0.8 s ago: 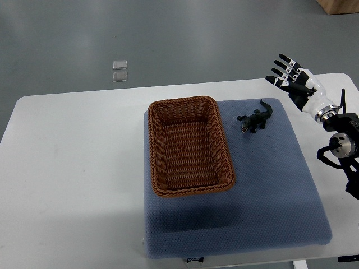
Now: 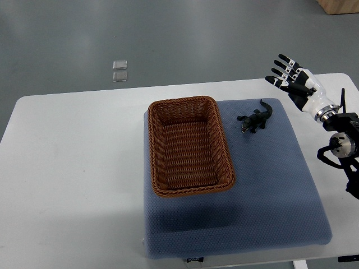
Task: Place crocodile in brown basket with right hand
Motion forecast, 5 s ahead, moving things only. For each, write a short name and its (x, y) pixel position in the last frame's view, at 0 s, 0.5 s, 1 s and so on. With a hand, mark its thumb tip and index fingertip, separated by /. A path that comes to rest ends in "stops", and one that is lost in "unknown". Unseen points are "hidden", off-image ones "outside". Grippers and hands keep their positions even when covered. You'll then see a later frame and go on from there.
white and black robot hand: (281, 87)/(267, 78) (283, 86)/(269, 77) (284, 85)/(269, 76) (263, 90)/(272, 83) (260, 110)/(252, 85) (258, 125)/(240, 90) (261, 129)/(241, 100) (263, 130)/(242, 105) (262, 130)/(242, 108) (261, 132)/(243, 113) (260, 131)/(244, 116)

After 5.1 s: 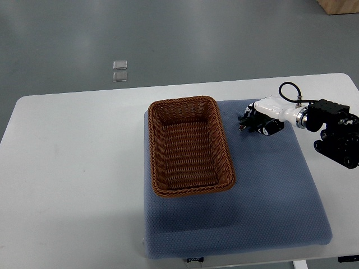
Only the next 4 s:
dark toy crocodile: (255, 118) (235, 115) (216, 113) (197, 110) (191, 126) (185, 142) stops
white and black robot hand: (259, 131)/(245, 116) (241, 128)/(226, 112) (223, 125)/(206, 107) (205, 123)/(187, 103) (203, 135)/(179, 108) (200, 147)/(170, 113) (217, 107)/(210, 69) (236, 80)/(246, 47) (249, 75)/(264, 54)

